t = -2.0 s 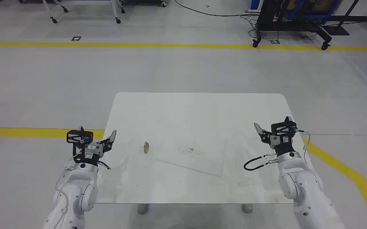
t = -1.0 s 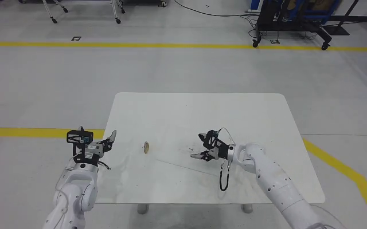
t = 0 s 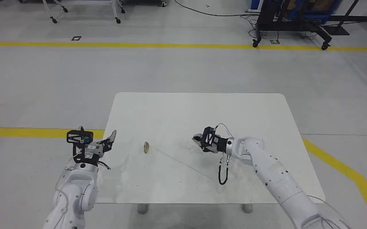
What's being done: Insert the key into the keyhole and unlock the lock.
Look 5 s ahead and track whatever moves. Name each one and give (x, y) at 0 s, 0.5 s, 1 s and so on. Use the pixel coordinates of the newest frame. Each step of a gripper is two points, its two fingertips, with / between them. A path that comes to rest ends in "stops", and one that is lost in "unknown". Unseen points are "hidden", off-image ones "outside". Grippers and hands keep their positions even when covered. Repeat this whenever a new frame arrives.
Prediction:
small silver key: (193, 139) (197, 137) (196, 129) (196, 128) (188, 127) (187, 125) (186, 126) (184, 123) (182, 121) (182, 137) (182, 149)
robot's left gripper: (82, 128)/(119, 132) (82, 128)/(119, 132) (109, 123)/(141, 130) (128, 121)/(159, 133) (170, 129)/(164, 130) (185, 125)/(186, 127) (184, 124)/(185, 126) (187, 128)/(187, 128) (181, 123)/(181, 123) (175, 134)/(176, 134) (181, 151)/(181, 151)
robot's right gripper: (193, 139)/(193, 139) (197, 137)/(197, 137) (196, 128)/(196, 127) (196, 126)/(196, 126) (188, 123)/(188, 123) (188, 122)/(188, 122) (187, 125)/(187, 125) (186, 126)/(186, 126) (189, 127)/(186, 124) (193, 139)/(191, 129) (186, 153)/(184, 145)

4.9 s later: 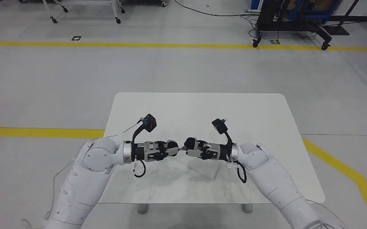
small silver key: (182, 149) (183, 149) (184, 149) (201, 137) (212, 131) (213, 131) (213, 131) (213, 131) (207, 127) (199, 122) (201, 120)
brass padlock: hidden hidden hidden hidden (146, 148) (146, 148) (145, 149) (146, 145) (156, 140) (170, 135) (174, 132)
robot's left gripper: (180, 150)/(180, 150) (182, 150)/(182, 150) (181, 146)/(181, 147) (141, 122)/(155, 137) (133, 138)/(154, 158) (143, 140)/(154, 149) (145, 144)/(146, 145) (148, 139)/(148, 139) (157, 137)/(157, 137) (170, 131)/(170, 131) (176, 129)/(176, 129)
robot's right gripper: (188, 154)/(186, 144) (185, 151)/(184, 148) (185, 149)/(185, 149) (200, 136)/(200, 136) (214, 132)/(214, 131) (214, 132)/(214, 131) (214, 132)/(214, 131) (214, 132)/(214, 131) (209, 130)/(209, 130) (201, 124)/(201, 124) (200, 121)/(200, 121)

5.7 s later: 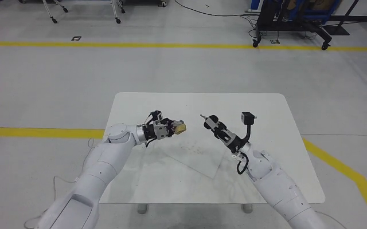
small silver key: (204, 117) (215, 116) (214, 117) (204, 125) (196, 127) (196, 127) (196, 127) (196, 128) (197, 128) stops
brass padlock: (179, 127) (189, 122) (189, 122) (188, 119) (189, 120) (189, 120) (190, 121) (190, 121) (192, 122) (193, 123) (194, 124)
robot's left gripper: (185, 123)/(185, 122) (193, 118)/(193, 118) (193, 118)/(193, 118) (190, 115)/(190, 114) (191, 116)/(191, 115) (191, 117)/(191, 116) (191, 117)/(191, 117) (192, 117)/(192, 117) (194, 119)/(194, 119) stops
robot's right gripper: (206, 118)/(206, 118) (216, 117)/(216, 117) (216, 117)/(216, 117) (204, 128)/(204, 128) (197, 128)/(197, 128) (197, 127)/(197, 127) (197, 128)/(197, 128) (196, 128)/(196, 129) (197, 129)/(197, 129) (197, 129)/(197, 129) (198, 124)/(200, 133)

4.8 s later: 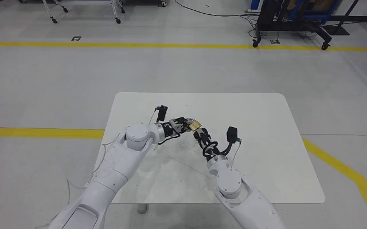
robot's left gripper: (194, 121)/(194, 120) (194, 120)/(194, 120) (194, 119)/(194, 119) (195, 119)/(195, 119) (195, 117)/(195, 117) (194, 114)/(194, 114) stops
robot's right gripper: (198, 128)/(198, 129) (198, 124)/(200, 133) (202, 126)/(202, 131) (200, 127)/(200, 127) (200, 127)/(200, 127) (198, 130)/(197, 131) (211, 117)/(199, 133) (214, 117)/(197, 136) (197, 126)/(195, 129) (199, 122)/(192, 131) (193, 126)/(193, 126)

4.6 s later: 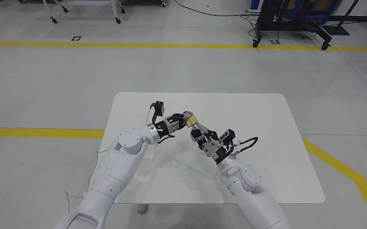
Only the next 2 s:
small silver key: (194, 126) (195, 125) (193, 130) (194, 142) (197, 156)
brass padlock: (191, 120) (191, 119) (191, 122) (192, 135) (193, 150)
robot's left gripper: (193, 113)/(193, 113) (193, 114)/(193, 114) (193, 114)/(193, 114) (198, 140)/(198, 140) (184, 143)/(199, 141)
robot's right gripper: (198, 123)/(192, 130) (195, 125)/(195, 125) (204, 119)/(195, 130) (247, 110)/(225, 126) (247, 110)/(225, 126)

